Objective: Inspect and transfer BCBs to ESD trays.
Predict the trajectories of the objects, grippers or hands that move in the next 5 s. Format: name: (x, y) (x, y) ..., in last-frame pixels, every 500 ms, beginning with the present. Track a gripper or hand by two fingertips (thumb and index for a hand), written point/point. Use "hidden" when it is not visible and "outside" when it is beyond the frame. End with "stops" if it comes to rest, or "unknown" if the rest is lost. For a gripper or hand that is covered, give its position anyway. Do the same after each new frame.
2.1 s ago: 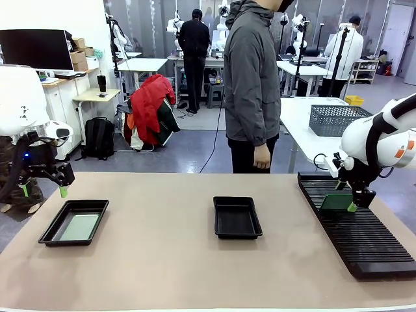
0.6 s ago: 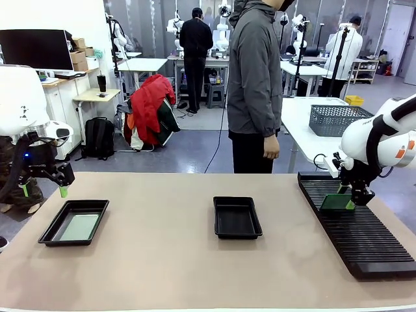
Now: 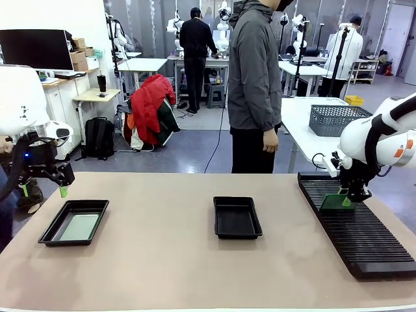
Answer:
green circuit board: (339, 202) (339, 202) (340, 202) (341, 201) (350, 177) (367, 140) (374, 119) (374, 118) (374, 118) (374, 118) (360, 120)
robot's right gripper: (341, 197)/(345, 204) (341, 198)/(344, 202) (342, 200)/(343, 202) (343, 198)/(344, 199) (354, 173)/(354, 173) (369, 136)/(369, 136) (376, 117)/(376, 117) (376, 116)/(376, 116) (376, 116)/(376, 116) (376, 116)/(376, 116) (360, 118)/(360, 118)

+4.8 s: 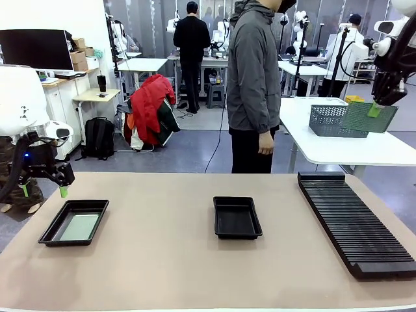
green circuit board: (369, 117) (348, 124) (320, 148) (286, 170) (254, 191) (240, 204) (234, 210) (232, 212) stops
human hand: (272, 150)/(268, 154) (270, 152)/(266, 156) (272, 156)/(268, 160) (272, 158)/(267, 162) (270, 159)/(266, 163) stops
robot's right gripper: (369, 116)/(369, 116) (347, 125)/(347, 125) (319, 149)/(318, 149) (287, 172)/(287, 171) (256, 190)/(255, 190) (241, 204)/(240, 203) (235, 210)/(235, 209) (234, 211)/(234, 211) (233, 212)/(232, 212) (233, 212)/(232, 212) (235, 215)/(230, 211)

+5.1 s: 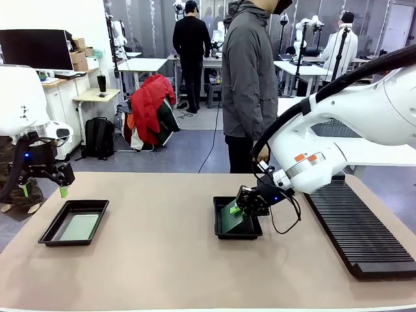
human hand: (268, 159)/(265, 162) (271, 154)/(267, 158) (272, 149)/(268, 153) (273, 147)/(269, 151) (274, 146)/(270, 150) outside outside outside outside outside outside
robot's left gripper: (63, 196)/(31, 194) (63, 196)/(31, 194) (63, 196)/(31, 194) (63, 196)/(31, 194) (63, 196)/(31, 194) (63, 196)/(31, 194) (63, 196)/(31, 194) (63, 196)/(31, 194) (63, 196)/(32, 194) (86, 189)/(54, 187) (125, 184)/(93, 184)
robot's right gripper: (236, 216)/(230, 210) (244, 216)/(227, 205) (254, 212)/(232, 202) (267, 211)/(241, 205) (271, 209)/(245, 204) (271, 210)/(244, 204) (271, 210)/(244, 204) (271, 210)/(244, 204) (271, 210)/(244, 204) (275, 203)/(249, 193) (294, 201)/(270, 187)

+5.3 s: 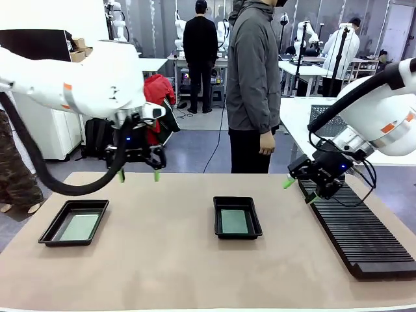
human hand: (274, 150)/(270, 154) (272, 154)/(268, 158) (272, 155)/(268, 159) (278, 149)/(274, 153) (276, 145)/(272, 149) (271, 143)/(267, 147) stops
robot's left gripper: (152, 180)/(121, 180) (189, 182)/(158, 184) (210, 191)/(182, 192) (223, 202)/(195, 202) (228, 207)/(201, 207) (230, 212)/(204, 211) (229, 213)/(204, 212) (228, 213)/(205, 212) (226, 214)/(207, 214) (223, 215)/(210, 215) (219, 214)/(213, 214)
robot's right gripper: (304, 202)/(283, 187) (318, 203)/(299, 187) stops

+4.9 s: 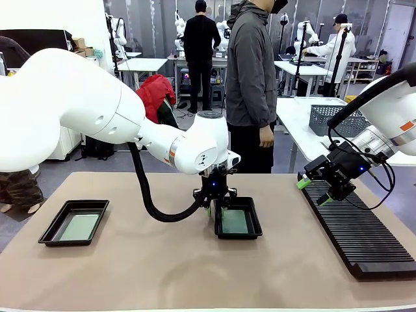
green circuit board: (234, 222) (233, 222) (231, 222) (232, 222) (231, 219) (228, 215) (215, 214) (186, 215) (159, 215) (141, 216) (135, 219)
black plastic tray: (237, 218) (236, 218) (234, 219) (235, 219) (233, 215) (230, 211) (216, 209) (185, 210) (157, 211) (139, 212) (133, 215)
human hand: (273, 144)/(269, 147) (273, 144)/(269, 147) (275, 144)/(271, 147) (274, 144)/(270, 147) (272, 145)/(268, 148) (273, 146)/(269, 150) (279, 149)/(275, 152) (280, 153)/(276, 157) (282, 157)/(277, 161) stops
robot's left gripper: (220, 213)/(213, 213) (215, 215)/(214, 215) (215, 215)/(214, 215) (216, 215)/(215, 215) (215, 211)/(214, 211) (212, 207)/(211, 208) (199, 205)/(199, 205) (172, 204)/(171, 204) (140, 207)/(140, 207) (122, 208)/(121, 208) (117, 211)/(116, 211)

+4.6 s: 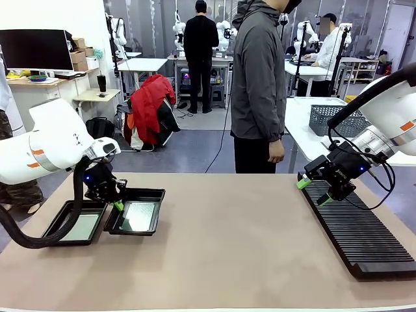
green circuit board: (137, 216) (134, 220) (133, 222) (133, 224) stops
black plastic tray: (136, 212) (132, 215) (131, 217) (130, 220) stops
human hand: (283, 159)/(279, 162) (280, 159)/(276, 162) (278, 158)/(274, 162) (277, 156)/(273, 160) (278, 153)/(273, 157) (278, 149)/(273, 153) (274, 146)/(270, 150) stops
robot's left gripper: (121, 208)/(120, 208) (117, 212)/(116, 212) (116, 214)/(115, 214) (115, 216)/(115, 216) (116, 217)/(115, 217) (118, 217)/(115, 218) (123, 214)/(109, 217) (125, 207)/(100, 210) (113, 201)/(82, 202) (109, 196)/(76, 196) (108, 194)/(74, 193)

